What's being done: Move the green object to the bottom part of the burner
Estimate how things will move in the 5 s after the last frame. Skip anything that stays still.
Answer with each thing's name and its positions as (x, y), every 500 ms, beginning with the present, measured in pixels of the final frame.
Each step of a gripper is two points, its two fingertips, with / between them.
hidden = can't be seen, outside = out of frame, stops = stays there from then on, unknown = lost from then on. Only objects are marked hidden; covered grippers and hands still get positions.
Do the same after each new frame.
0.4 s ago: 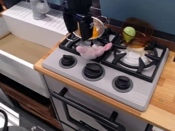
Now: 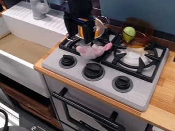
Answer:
green toy pear: (129, 34) (129, 34) (129, 34) (129, 34) (129, 34) (129, 34) (131, 34) (133, 33) (135, 33) stops
black robot gripper: (72, 36)/(87, 43) (93, 29)/(112, 33) (113, 22)/(137, 24) (124, 22)/(149, 23) (127, 28)/(151, 29) (130, 33)/(153, 35) (128, 35)/(150, 37) (127, 37)/(148, 40) (126, 39)/(145, 42) (128, 39)/(144, 42) (127, 38)/(142, 41)

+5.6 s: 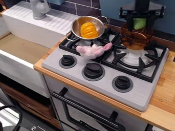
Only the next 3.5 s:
green toy pear: (140, 23) (133, 21) (120, 39) (114, 52) (113, 60) (111, 67) (110, 71) (110, 74)
black robot gripper: (130, 31)/(148, 32) (123, 31)/(142, 32) (110, 47)/(128, 50) (105, 59)/(122, 64) (103, 66)/(119, 72) (102, 70)/(119, 76) (107, 63)/(126, 68) (111, 56)/(134, 60)

